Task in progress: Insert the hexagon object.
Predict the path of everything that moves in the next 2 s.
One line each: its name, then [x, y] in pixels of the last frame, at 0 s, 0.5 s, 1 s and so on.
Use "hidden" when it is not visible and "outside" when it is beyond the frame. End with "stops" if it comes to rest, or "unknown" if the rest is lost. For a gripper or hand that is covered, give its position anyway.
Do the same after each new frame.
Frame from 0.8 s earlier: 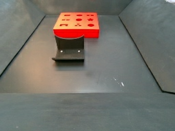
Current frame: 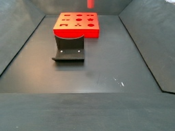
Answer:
red hexagonal peg: [91, 3] [90, 7] [90, 10] [90, 12] [91, 13]

